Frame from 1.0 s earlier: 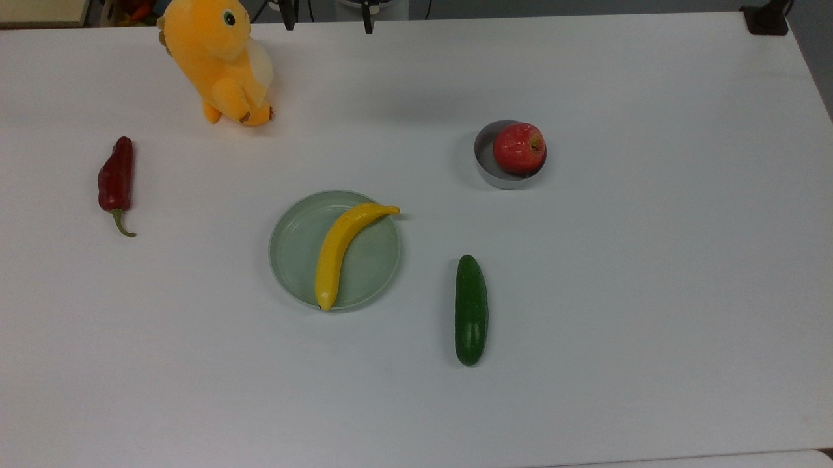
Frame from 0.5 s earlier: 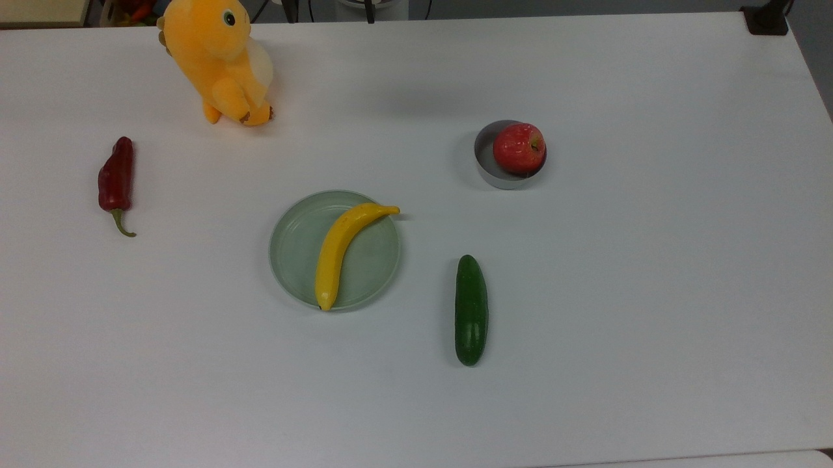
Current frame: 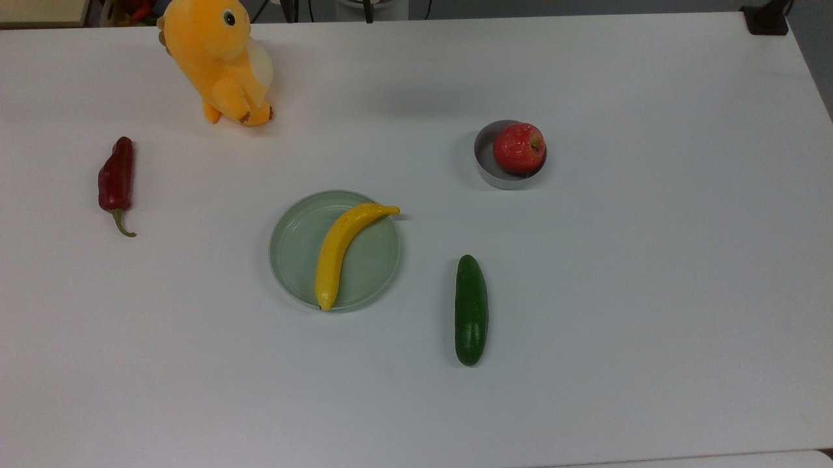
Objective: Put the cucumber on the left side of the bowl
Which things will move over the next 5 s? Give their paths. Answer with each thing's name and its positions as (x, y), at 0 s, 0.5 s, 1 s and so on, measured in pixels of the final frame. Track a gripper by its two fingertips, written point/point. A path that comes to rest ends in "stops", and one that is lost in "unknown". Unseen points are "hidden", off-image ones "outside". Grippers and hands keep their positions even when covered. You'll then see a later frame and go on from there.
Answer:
gripper: (295, 19)/(367, 19) (294, 21)/(365, 22) (304, 40)/(375, 40) (311, 108)/(380, 108) (375, 207)/(440, 204) (397, 245)/(461, 243) (429, 280)/(491, 280) (427, 296)/(488, 296) (429, 305)/(488, 305) (436, 313)/(483, 312) (445, 316)/(477, 315)

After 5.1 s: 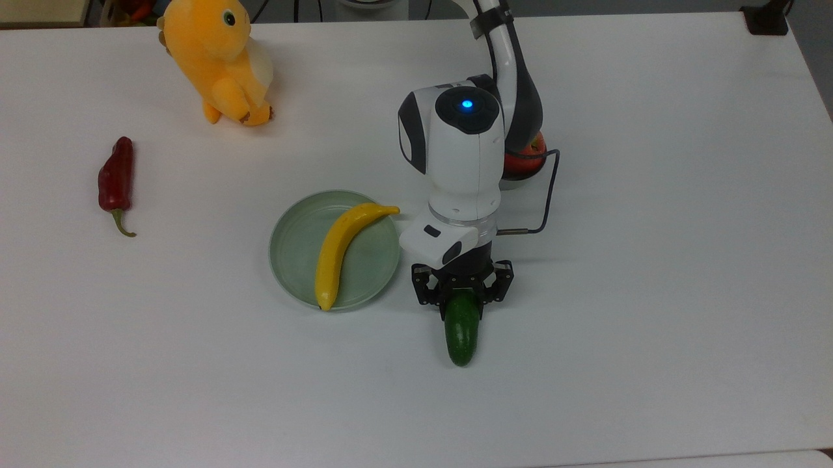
green cucumber: (462, 311) (475, 307) (578, 237) (630, 164) (620, 147) (597, 150) (581, 157) stops
gripper: (445, 316)/(477, 315) (457, 313)/(491, 313) (554, 247)/(591, 242) (610, 169)/(647, 167) (604, 147)/(637, 147) (581, 149)/(613, 150) (565, 153)/(602, 155) (570, 150)/(626, 151) (570, 130)/(631, 128) (460, 75)/(523, 81) (359, 56)/(428, 64)

